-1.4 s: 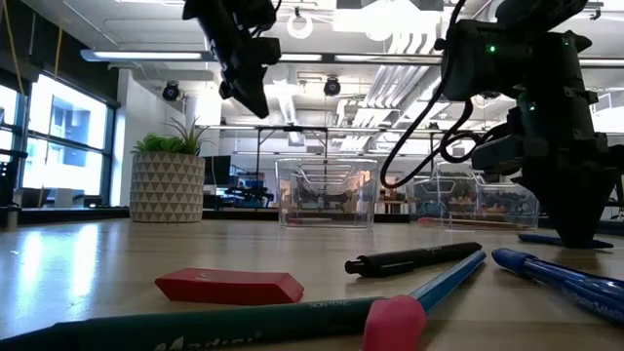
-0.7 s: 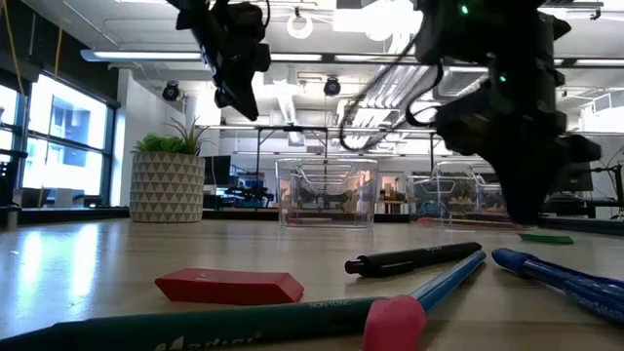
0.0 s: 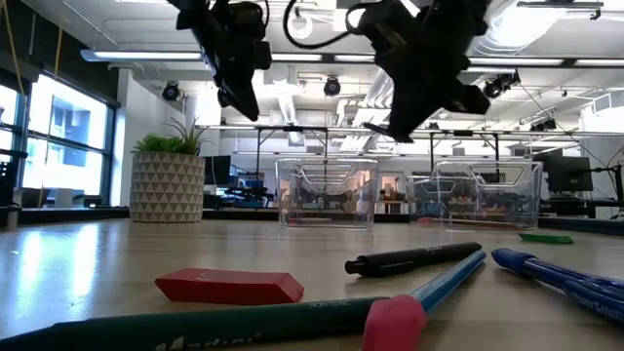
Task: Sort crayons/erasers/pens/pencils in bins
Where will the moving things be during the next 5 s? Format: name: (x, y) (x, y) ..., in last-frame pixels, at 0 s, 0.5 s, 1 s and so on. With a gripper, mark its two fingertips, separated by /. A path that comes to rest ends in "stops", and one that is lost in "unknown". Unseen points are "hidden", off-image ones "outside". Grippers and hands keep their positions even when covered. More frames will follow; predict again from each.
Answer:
slim dark blue pen: (387, 133) (370, 95) (353, 57) (344, 41) (344, 43) (346, 46) (342, 60) (330, 121) (317, 171) (305, 198) (302, 214)
robot's left gripper: (253, 118)/(255, 113) (273, 89)/(269, 77) (311, 62)/(308, 48) (339, 40)/(336, 25) (342, 44)/(343, 30) (343, 39)/(343, 37) (342, 47)/(342, 45) (326, 101)/(326, 100) (315, 169)/(316, 168) (307, 192)/(308, 192) (305, 193)/(309, 192)
robot's right gripper: (395, 137)/(396, 137) (375, 99)/(375, 99) (361, 58)/(361, 59) (347, 44)/(347, 45) (347, 49)/(347, 49) (348, 51)/(348, 52) (349, 54)/(353, 61) (358, 68)/(366, 80) (363, 75)/(371, 86) stops

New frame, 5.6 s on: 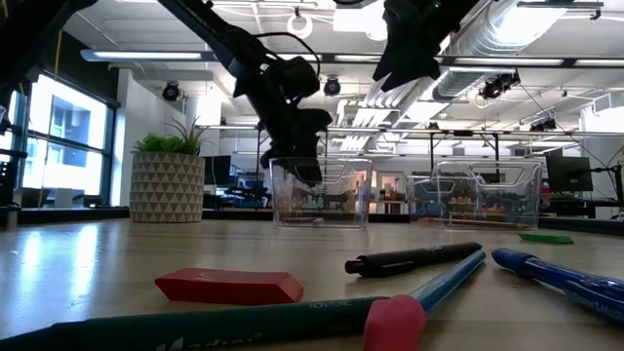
robot's left gripper: (311, 183)/(316, 180) (309, 133)/(314, 129) (303, 93)/(308, 85) (274, 75)/(280, 64) (214, 28)/(214, 12) (213, 4)/outside (241, 11)/outside (277, 26)/outside (286, 83)/(286, 51) (290, 129)/(289, 97) (285, 189)/(281, 173)
robot's right gripper: (375, 80)/(383, 89) (396, 80)/(402, 89) (407, 87)/(411, 94) (424, 96)/(429, 104) (421, 96)/(433, 105) stops

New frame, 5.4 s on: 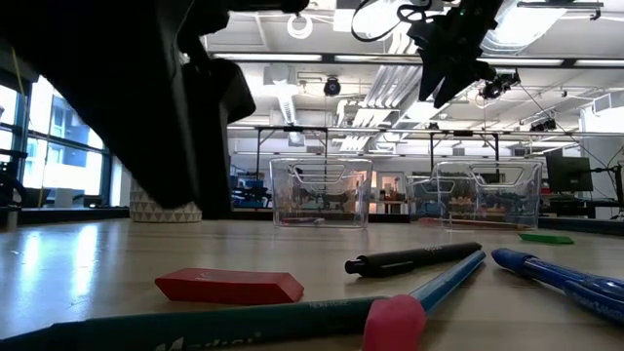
red eraser: (229, 286) (229, 286) (230, 285) (232, 285) (238, 279) (272, 224) (295, 97) (215, 25) (132, 1) hidden hidden
robot's left gripper: (281, 239)/(276, 240) (285, 283)/(279, 300) (287, 322)/(285, 349) (287, 328)/(286, 339) (294, 317)/(296, 325) (318, 262)/(322, 265) (346, 127)/(351, 121) (248, 36)/(249, 28) (67, 8)/outside outside outside
robot's right gripper: (422, 101)/(435, 107) (422, 101)/(435, 107) (427, 101)/(439, 108) (452, 40)/(457, 60) outside/(512, 8) outside outside outside outside outside/(482, 10) outside/(460, 26)

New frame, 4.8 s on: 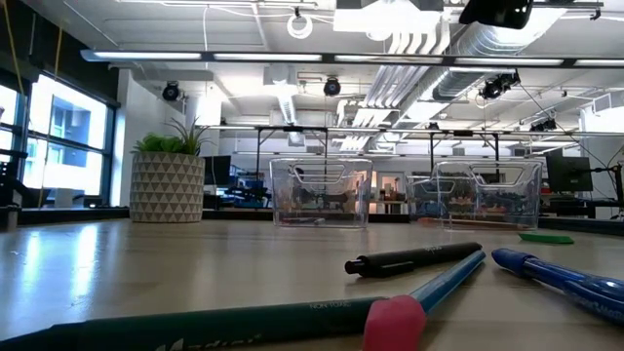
black click pen: (413, 259) (413, 259) (413, 259) (413, 259) (413, 259) (413, 259) (413, 259) (414, 259) (415, 260) (415, 255) (412, 228)
robot's left gripper: outside outside outside outside outside (99, 11)/outside (131, 45)/(141, 19) stops
robot's right gripper: outside/(465, 21) (447, 6)/(451, 36) (439, 53)/(444, 76) (410, 56)/(411, 83) outside/(381, 30) (404, 52)/(388, 71) (448, 144)/(415, 149) (441, 194)/(408, 192) (446, 244)/(408, 235) (438, 265)/(426, 261) (429, 258)/(427, 257)

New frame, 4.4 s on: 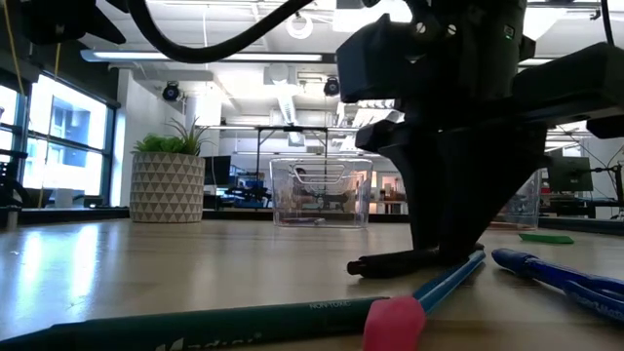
black click pen: (415, 260) (413, 233) (418, 191) (453, 89) (546, 54) (612, 63) hidden hidden hidden hidden hidden
translucent blue pen with clip: (569, 282) (576, 283) (582, 284) stops
robot's left gripper: (133, 46)/(142, 20) (133, 46)/(142, 20) (140, 38)/(144, 11) (158, 25)/outside (189, 1)/outside outside outside outside (303, 24)/(308, 10) outside outside
robot's right gripper: (442, 266)/(422, 259) (433, 263)/(431, 262) (418, 196)/(418, 195) (447, 93)/(447, 93) (534, 58)/(534, 59) outside outside outside outside outside outside

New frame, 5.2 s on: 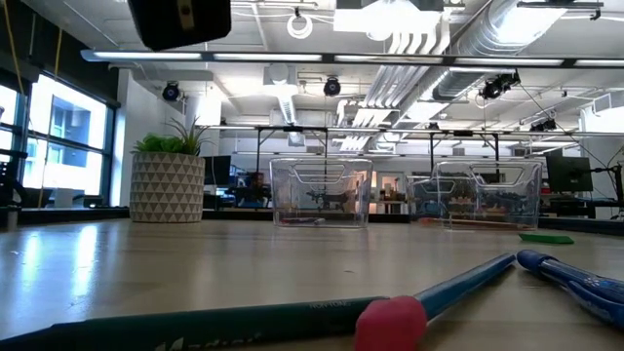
dark green marker pen: (195, 329) (195, 329) (195, 329) (195, 329) (195, 329) (195, 329) (195, 329) (195, 329) (195, 329) (195, 329) (208, 324)
robot's left gripper: (296, 28)/outside (284, 44)/outside (194, 37)/outside outside outside outside outside (273, 65)/(282, 20) (322, 175)/(346, 157) (311, 316)/(329, 334) outside

